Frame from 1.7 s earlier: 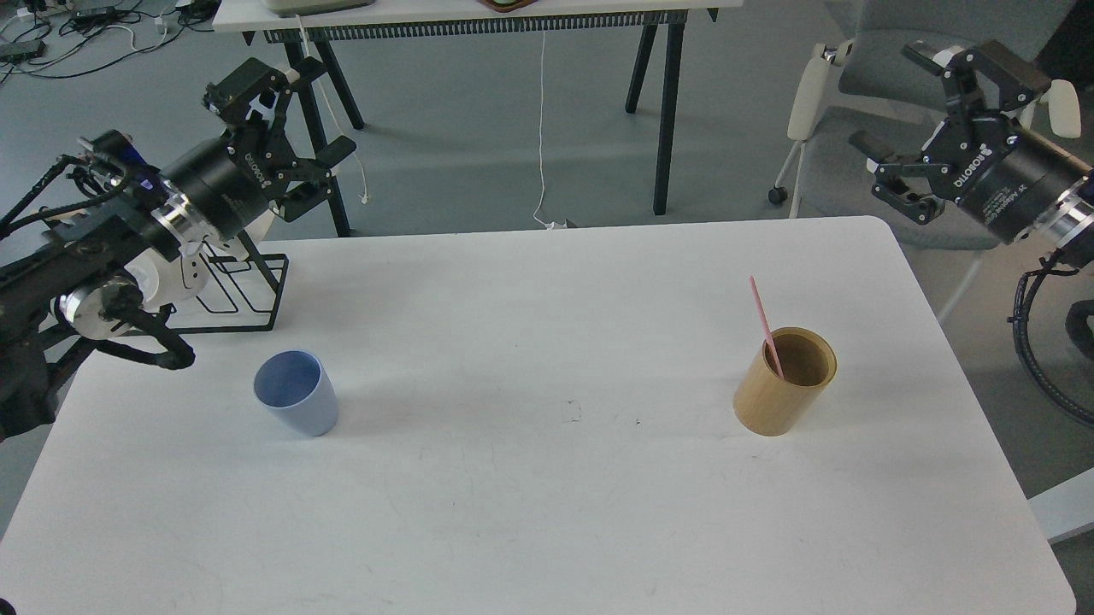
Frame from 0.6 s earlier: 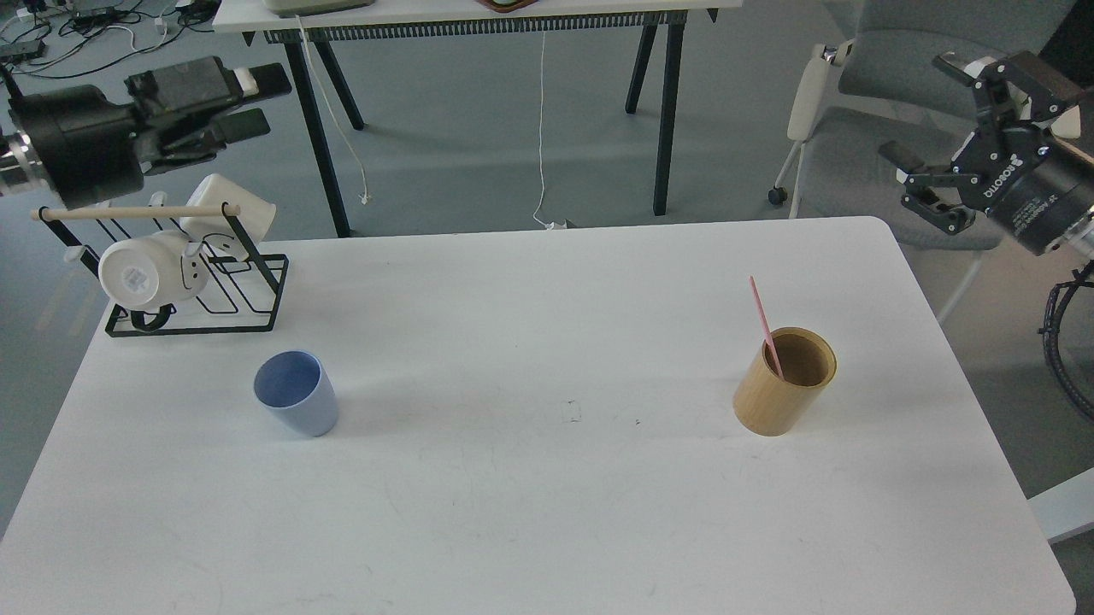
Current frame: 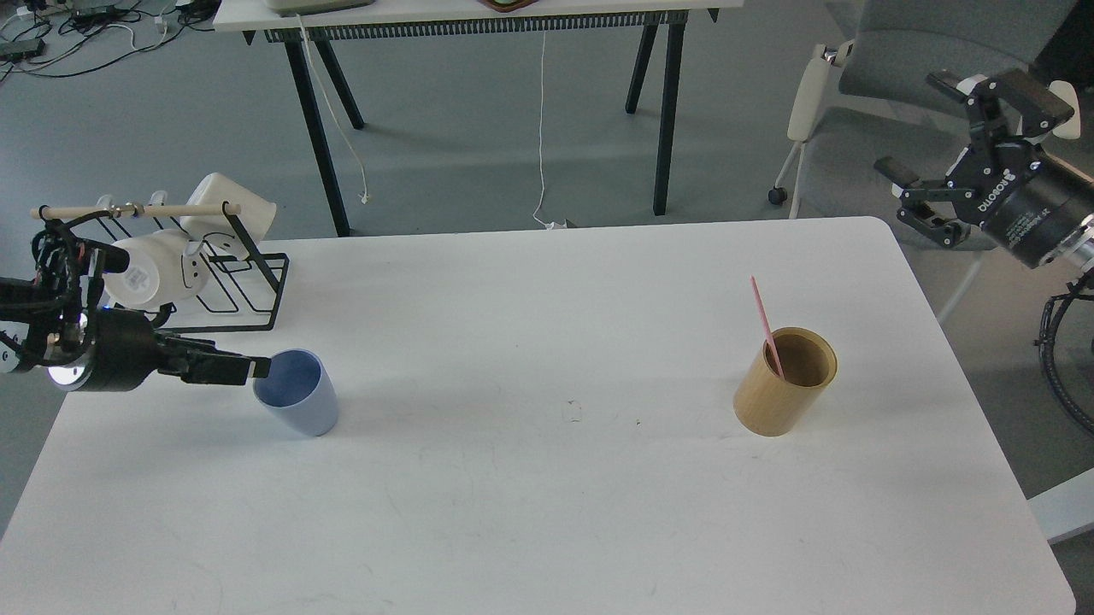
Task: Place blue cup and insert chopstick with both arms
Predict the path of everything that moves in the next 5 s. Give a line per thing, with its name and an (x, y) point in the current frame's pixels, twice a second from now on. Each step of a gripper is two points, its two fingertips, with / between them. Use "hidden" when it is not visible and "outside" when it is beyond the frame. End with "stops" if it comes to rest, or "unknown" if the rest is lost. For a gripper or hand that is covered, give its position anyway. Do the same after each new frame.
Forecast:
blue cup: (296, 393) (293, 392) (292, 388) (354, 336) (466, 320) (534, 359) (545, 375) (550, 385) stops
robot's left gripper: (266, 370)/(212, 357) (274, 376)/(227, 369) (253, 372)/(253, 372) (323, 283)/(323, 283) (457, 304)/(457, 304) (520, 330)/(520, 330) (541, 346)/(541, 346) (547, 362)/(536, 348) (585, 309)/(548, 282) (423, 30)/(455, 105) (358, 34)/(407, 107)
robot's right gripper: (932, 81)/(882, 161) (934, 91)/(885, 170) (937, 99)/(888, 178) (947, 102)/(899, 181) (1034, 83)/(975, 162) (1068, 93)/(1008, 170) (1068, 97)/(1008, 174) (1066, 97)/(1007, 174) (1029, 126)/(985, 203) (864, 223)/(911, 216) (791, 321)/(835, 288)

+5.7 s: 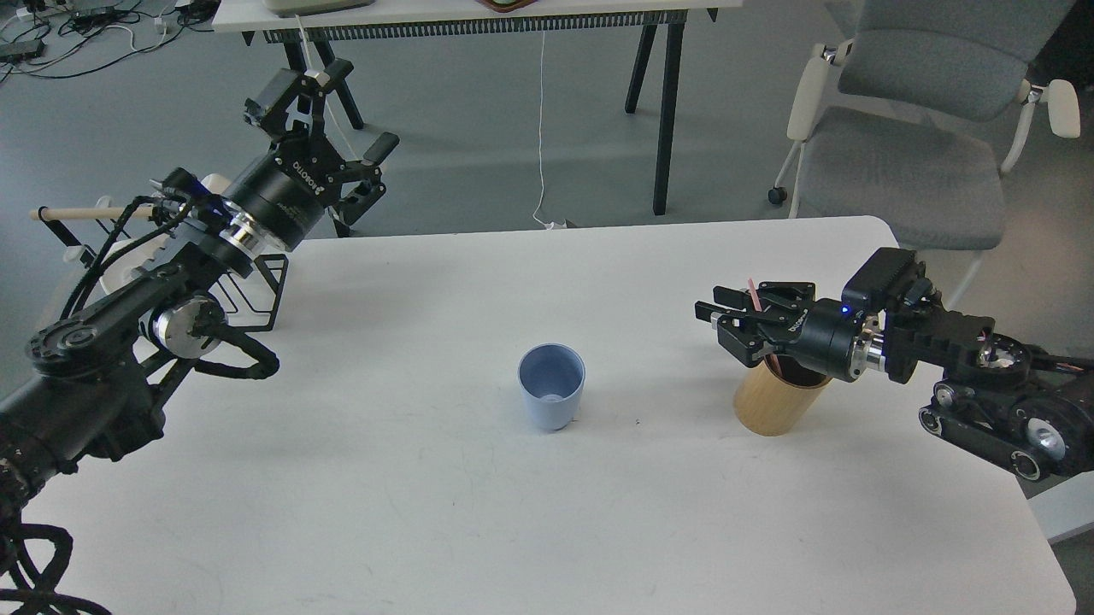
pink chopstick: (771, 343) (795, 339) (831, 316) (820, 222) (678, 232) (559, 278) (544, 296) (550, 300) (555, 302) (557, 304) (560, 318)
robot's left gripper: (342, 67)/(389, 136) (336, 73)/(383, 141) (349, 75)/(396, 142) (350, 76)/(396, 144) (314, 116)/(358, 179) (311, 121)/(354, 184) stops
robot's right gripper: (697, 314)/(710, 303) (734, 304)/(735, 303) (808, 256)/(808, 256) (808, 160)/(808, 160) (610, 170)/(610, 169) (516, 246)/(516, 246) (503, 291)/(536, 242) (509, 279)/(546, 234) (512, 279)/(549, 232) stops

